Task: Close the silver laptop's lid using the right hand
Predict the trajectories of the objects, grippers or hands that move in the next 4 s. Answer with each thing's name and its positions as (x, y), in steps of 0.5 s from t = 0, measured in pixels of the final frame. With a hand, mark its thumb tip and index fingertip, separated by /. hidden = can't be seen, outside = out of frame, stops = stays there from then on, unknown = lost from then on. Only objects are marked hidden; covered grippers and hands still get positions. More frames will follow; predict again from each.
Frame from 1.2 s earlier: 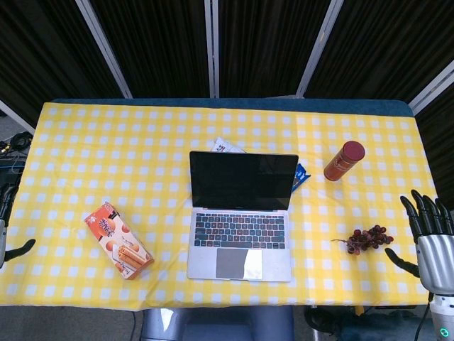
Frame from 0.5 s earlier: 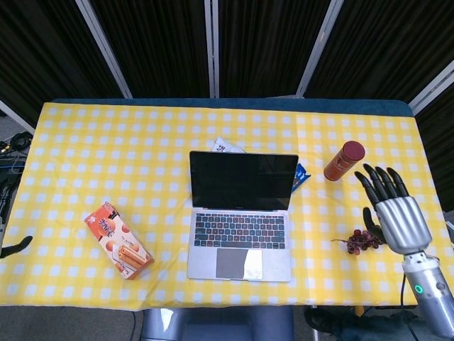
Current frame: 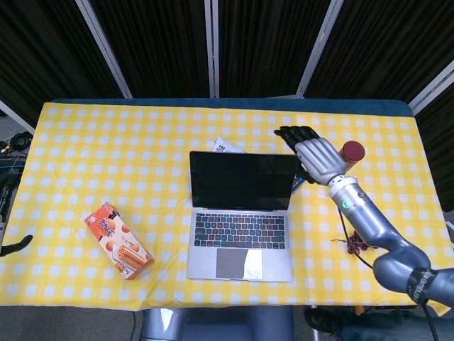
silver laptop: (241, 215) (241, 215) (241, 217) (240, 224) (239, 235) (238, 245) stops
left robot hand: (32, 237)/(9, 183) (32, 235)/(9, 182) (32, 235)/(10, 182) (35, 237)/(18, 183) (37, 239)/(24, 185) (39, 240)/(28, 186) stops
right robot hand: (296, 168)/(275, 132) (273, 162)/(257, 139) (269, 164)/(255, 148) (269, 176)/(254, 163) (266, 204)/(251, 192) (263, 237)/(249, 226) (263, 254)/(252, 246) (275, 252)/(262, 243) (307, 231)/(286, 205)

